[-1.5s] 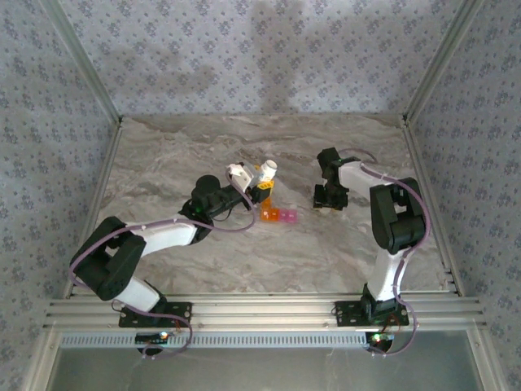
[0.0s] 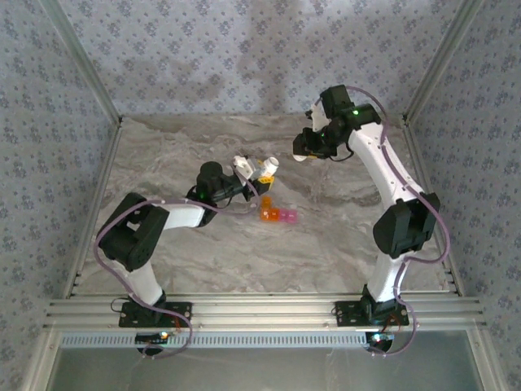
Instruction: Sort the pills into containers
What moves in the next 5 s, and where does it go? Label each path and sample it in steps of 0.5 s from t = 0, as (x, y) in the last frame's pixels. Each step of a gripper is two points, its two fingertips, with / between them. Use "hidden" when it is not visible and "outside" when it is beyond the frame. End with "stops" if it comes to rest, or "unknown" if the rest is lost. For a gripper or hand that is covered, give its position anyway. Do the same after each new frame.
white bottle cap: (300, 156) (291, 160) (282, 164) stops
robot's left gripper: (267, 167)/(273, 177) (271, 169)/(277, 180) (272, 169)/(277, 180) (273, 171)/(277, 182) (274, 172)/(278, 184) (274, 172)/(278, 183) (274, 172)/(278, 184) (274, 173)/(278, 185) (276, 172)/(280, 183) stops
robot's right gripper: (296, 153)/(304, 155) (288, 155)/(296, 157) (279, 162)/(287, 163) (279, 165)/(287, 166) (278, 167)/(285, 168) (278, 169)/(285, 170) (277, 168)/(284, 170) (278, 170)/(285, 171) (278, 169)/(285, 170) (277, 168)/(286, 170) (274, 165)/(286, 168)

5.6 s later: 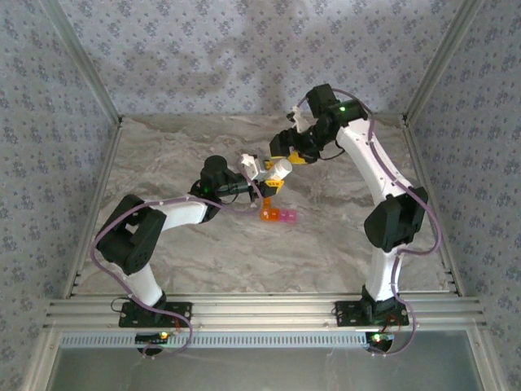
white pill bottle: (276, 173) (277, 170) (274, 162) (274, 158) stops
white bottle cap: (283, 166) (283, 164) (280, 154) (279, 150) stops
robot's left gripper: (279, 169)/(283, 181) (280, 167)/(284, 178) (277, 160)/(282, 170) (277, 155)/(282, 165) stops
robot's right gripper: (271, 156)/(289, 161) (286, 137)/(303, 145) (294, 131)/(311, 139) (277, 141)/(295, 143) (274, 144)/(292, 145) (272, 145)/(288, 146) (273, 146)/(284, 147) (270, 145)/(281, 149) (270, 142)/(289, 150) (277, 136)/(299, 137) (275, 146)/(294, 143)

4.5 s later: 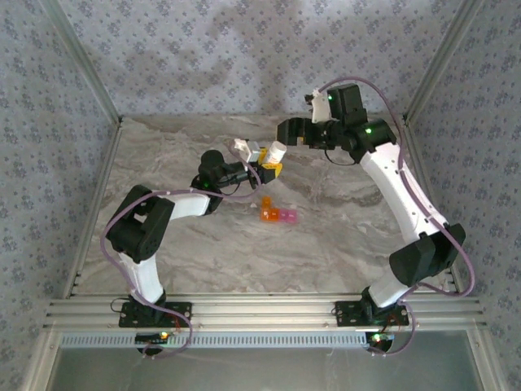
robot's right gripper: (278, 135)/(299, 137) (276, 145)/(294, 142) (274, 148)/(290, 146) (275, 149)/(286, 148) (273, 148)/(282, 148) (272, 147)/(284, 151) (275, 135)/(294, 138) (275, 146)/(291, 144) (274, 149)/(287, 147) (272, 149)/(281, 151) (267, 149)/(285, 154)

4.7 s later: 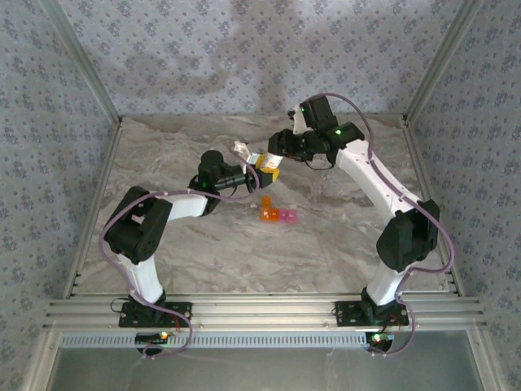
robot's right gripper: (269, 150)/(281, 153) (280, 132)/(300, 139) (276, 139)/(293, 137) (273, 149)/(287, 147) (274, 150)/(284, 148) (272, 151)/(283, 152) (277, 132)/(295, 138) (282, 141)/(301, 139) (275, 150)/(292, 148) (275, 150)/(285, 148) (271, 148)/(282, 150)

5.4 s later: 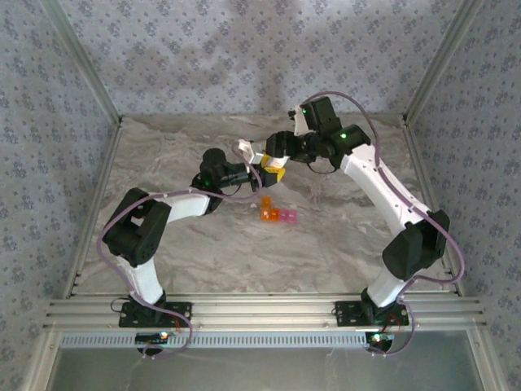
robot's right gripper: (269, 149)/(286, 153) (286, 129)/(306, 134) (281, 144)/(296, 143) (277, 150)/(290, 148) (277, 151)/(285, 150) (275, 149)/(284, 151) (272, 145)/(288, 149) (285, 132)/(306, 135) (279, 147)/(298, 143) (279, 150)/(291, 147) (279, 150)/(287, 149)

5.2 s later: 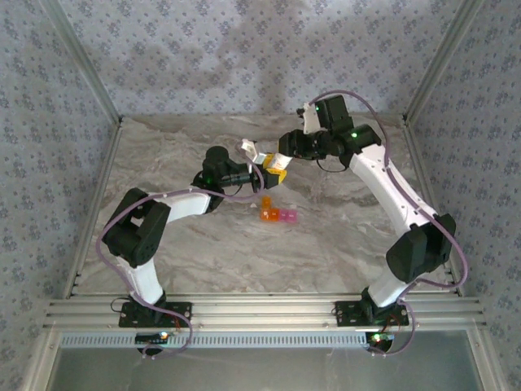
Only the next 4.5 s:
robot's right gripper: (279, 149)/(288, 150) (276, 142)/(294, 146) (283, 143)/(301, 141) (280, 150)/(296, 147) (280, 153)/(290, 151) (277, 150)/(285, 151) (275, 148)/(284, 151) (276, 136)/(294, 140) (280, 146)/(297, 143) (278, 150)/(292, 147)

